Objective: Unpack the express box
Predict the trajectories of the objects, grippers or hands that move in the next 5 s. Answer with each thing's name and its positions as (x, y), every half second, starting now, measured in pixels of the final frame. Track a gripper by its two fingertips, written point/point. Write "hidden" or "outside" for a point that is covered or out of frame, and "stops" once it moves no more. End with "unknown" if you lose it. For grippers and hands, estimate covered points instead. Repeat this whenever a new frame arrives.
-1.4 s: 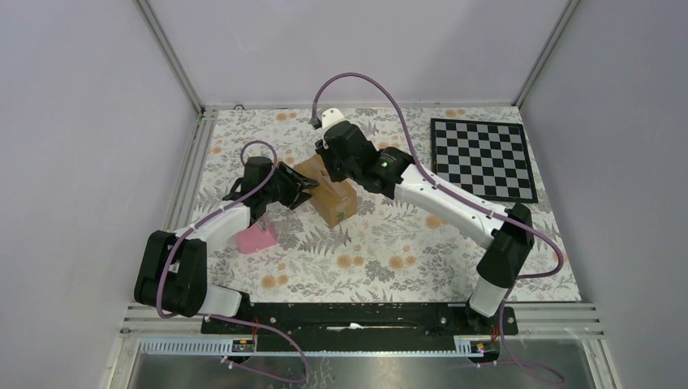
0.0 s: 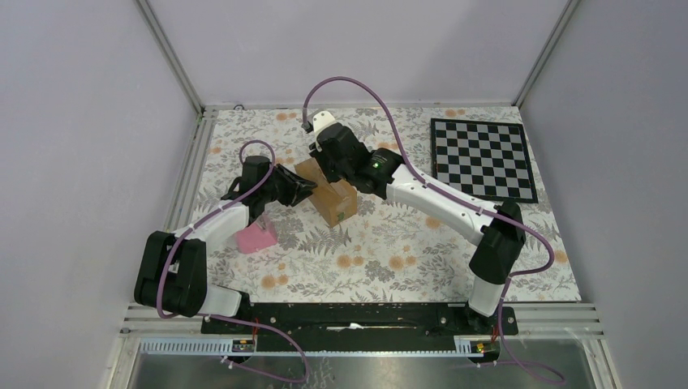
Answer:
robot's right gripper: (324, 166)/(328, 163) (325, 169)/(329, 166) (326, 171)/(330, 168) (326, 172)/(331, 169) (325, 174)/(329, 171) (324, 172)/(328, 169) (323, 172)/(327, 169) (323, 175)/(327, 172) (324, 177)/(328, 173) (330, 186)/(334, 183) (331, 188)/(335, 185)

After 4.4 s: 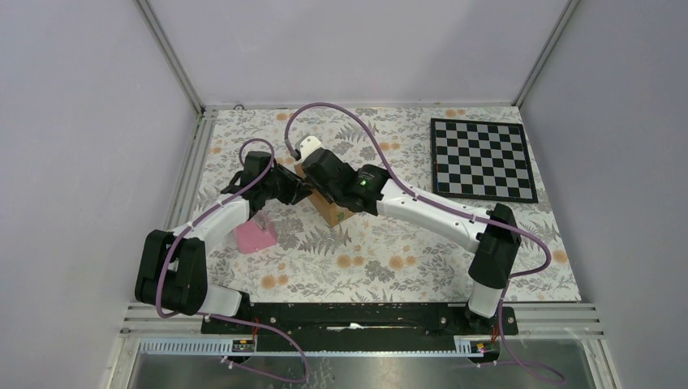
orange utility knife: hidden hidden hidden hidden hidden (342, 199) (339, 193) stops
robot's left gripper: (310, 191)/(313, 186) (310, 191)/(313, 186) (310, 191)/(313, 186) (310, 191)/(312, 186) (308, 192)/(310, 187) (301, 196)/(316, 176) (321, 185)/(322, 167) (328, 187)/(319, 172) (333, 181)/(325, 171) (331, 175)/(329, 173) (324, 172)/(321, 169)
robot's right gripper: (329, 185)/(333, 181) (331, 188)/(335, 184) (333, 190)/(337, 186) (337, 199)/(340, 195) (340, 203)/(343, 200) (344, 199)/(348, 196) (345, 180)/(350, 179) (335, 183)/(339, 182) (329, 191)/(332, 190) (322, 192)/(342, 191) (324, 184)/(341, 189)

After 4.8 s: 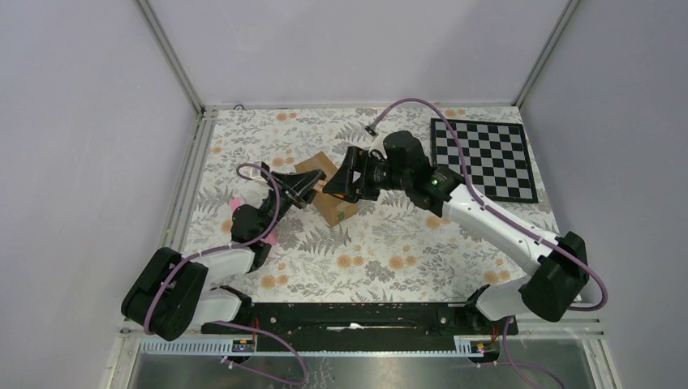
orange utility knife: (335, 191) (336, 191) (335, 190) (348, 178) (363, 209) (372, 235) (376, 225) (374, 213) (369, 205) (369, 195) (356, 182)
robot's left gripper: (324, 172)/(322, 169) (322, 171)/(320, 168) (321, 171)/(319, 168) (320, 187)/(319, 169) (347, 178)/(353, 191) (365, 238)/(362, 250) (369, 240)/(369, 242) (373, 212)/(372, 213) (373, 216)/(372, 217) (370, 210)/(368, 214) (326, 187)/(337, 178)
robot's right gripper: (323, 189)/(341, 193) (320, 182)/(334, 185) (324, 190)/(332, 192) (349, 173)/(354, 173) (374, 217)/(378, 215) (382, 240)/(385, 237) (362, 214)/(381, 204) (358, 184)/(371, 181) (355, 178)/(362, 177) (357, 176)/(360, 175) (348, 150)/(352, 149)

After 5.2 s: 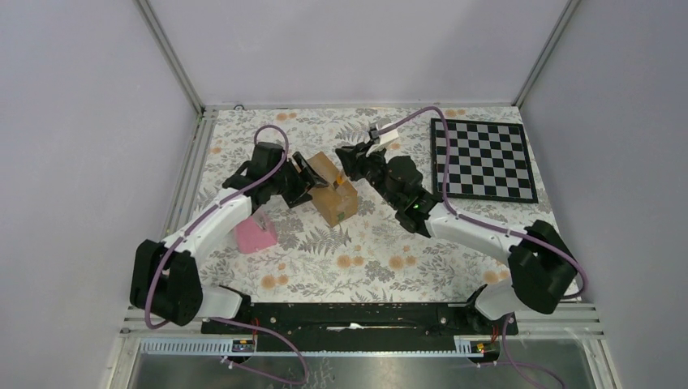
orange utility knife: (344, 175) (334, 169) (332, 170) (329, 174) hidden hidden hidden hidden hidden hidden hidden
robot's right gripper: (337, 148)/(341, 147) (324, 142)/(328, 140) (320, 145)/(324, 142) (312, 153)/(315, 150) (309, 157)/(312, 153) (307, 159)/(311, 156) (305, 163)/(308, 159) (305, 164)/(308, 160) (305, 165)/(308, 162) (308, 169)/(311, 165) (310, 174)/(313, 170)

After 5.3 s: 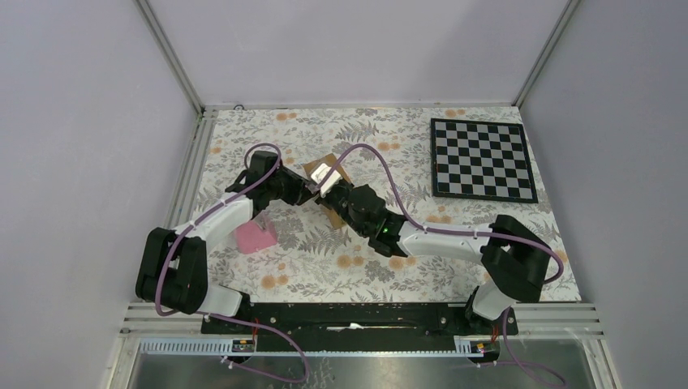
brown cardboard box: (331, 191) (332, 196) (331, 200) (329, 202) (330, 201) (334, 201) (335, 207) stops
robot's left gripper: (316, 191)/(318, 186) (309, 197)/(317, 183) (310, 210)/(326, 189) (316, 214)/(328, 196) (319, 214)/(325, 201) (323, 212)/(326, 204) (315, 196)/(326, 180) (310, 195)/(326, 175) (325, 200)/(338, 178) (330, 201)/(343, 178) (336, 199)/(340, 191)

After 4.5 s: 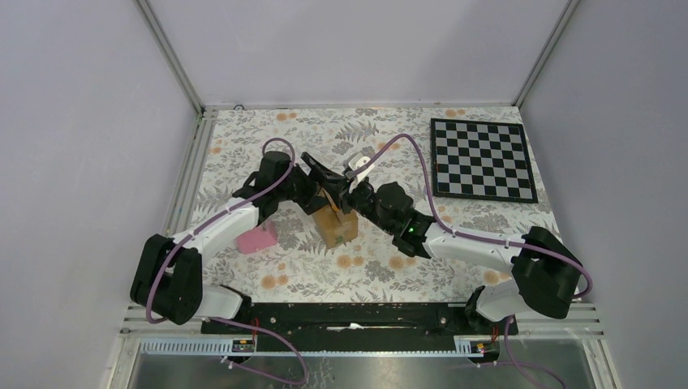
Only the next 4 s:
brown cardboard box: (333, 212) (333, 211) (332, 211) (331, 212) (326, 207) (327, 202) stops
orange utility knife: (333, 202) (336, 202) (341, 201) (347, 202) (358, 199) (379, 192) (384, 187) stops
robot's left gripper: (329, 201)/(342, 178) (336, 199)/(341, 190) (332, 197)/(332, 196) (332, 198)/(332, 197) (327, 191)/(327, 190) (325, 184)/(325, 183) (325, 179)/(325, 178) stops
robot's right gripper: (323, 184)/(326, 180) (324, 184)/(327, 180) (326, 182)/(330, 179) (330, 185)/(334, 183) (356, 173)/(360, 173) (394, 169)/(397, 171) stops

